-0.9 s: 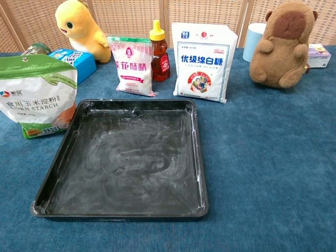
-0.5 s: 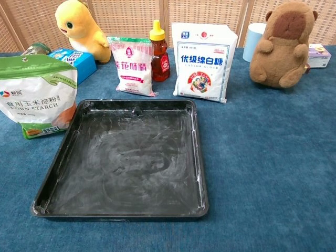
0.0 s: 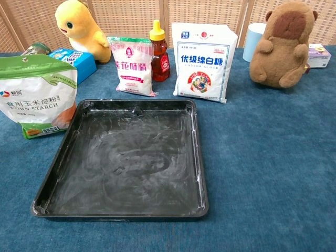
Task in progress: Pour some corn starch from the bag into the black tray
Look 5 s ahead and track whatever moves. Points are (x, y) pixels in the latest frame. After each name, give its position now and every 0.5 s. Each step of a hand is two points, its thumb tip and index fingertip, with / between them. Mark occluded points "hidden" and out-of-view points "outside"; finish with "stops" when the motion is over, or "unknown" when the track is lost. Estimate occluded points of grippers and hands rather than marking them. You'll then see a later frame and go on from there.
green and white corn starch bag: (38, 96) (38, 96) (40, 103) (50, 105) (60, 96) (62, 91) (72, 89) (74, 90) (66, 90) (59, 95) (61, 116)
five-fingered robot hand: outside (16, 137)/(4, 84) (33, 130)/(13, 86) (41, 121)/(22, 89) (34, 105)/(26, 87) (35, 92)/(31, 74) (41, 75)/(46, 56) (40, 65)/(47, 49) (32, 71)/(31, 56) (27, 99)/(26, 69) (29, 125)/(39, 70)

